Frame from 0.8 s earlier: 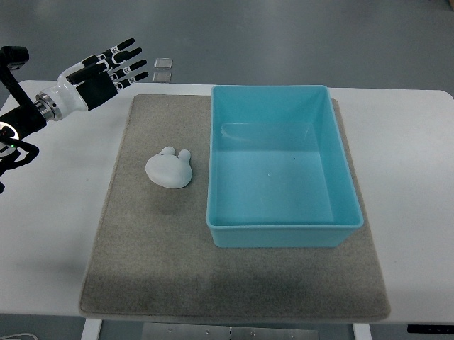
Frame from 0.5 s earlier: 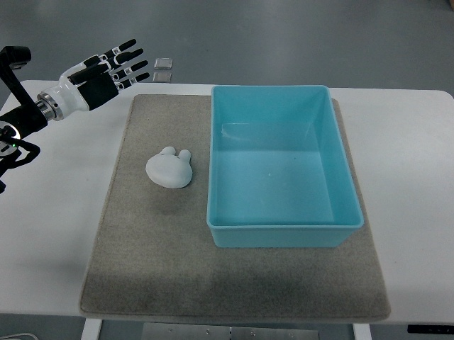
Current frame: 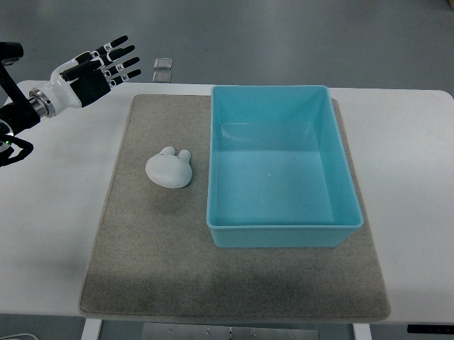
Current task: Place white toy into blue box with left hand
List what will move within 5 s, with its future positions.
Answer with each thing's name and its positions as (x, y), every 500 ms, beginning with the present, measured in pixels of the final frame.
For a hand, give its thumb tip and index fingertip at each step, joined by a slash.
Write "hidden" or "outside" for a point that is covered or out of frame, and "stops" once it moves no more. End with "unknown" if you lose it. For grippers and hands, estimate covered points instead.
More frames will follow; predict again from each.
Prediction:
white bunny toy: (170, 169) (170, 169) (170, 169) (170, 169) (170, 169) (171, 169) (161, 153) (150, 89) (189, 78) (230, 118) (245, 144)
left robot hand: (121, 52)/(127, 38) (126, 96)/(135, 57) (133, 139)/(146, 81) (144, 176)/(169, 119) (164, 192)/(195, 142) (172, 188)/(193, 160) (166, 166)/(178, 145) (157, 103)/(169, 80) (195, 94)/(210, 71) (233, 131)/(252, 112) (242, 157)/(278, 123)

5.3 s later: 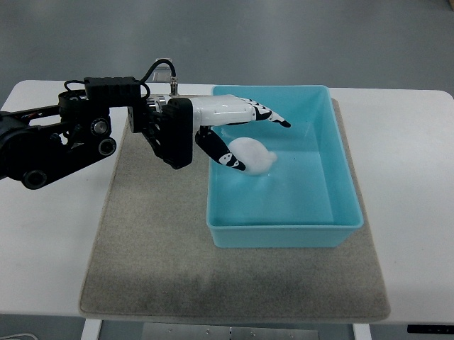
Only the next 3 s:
white bunny toy: (250, 156) (238, 187) (239, 171) stops
left robot hand: (245, 169)/(290, 126) (233, 106)/(260, 38) (150, 4)/(154, 0) (123, 33)/(131, 5) (114, 49)/(122, 28) (109, 58)/(113, 44) (109, 52)/(113, 37)

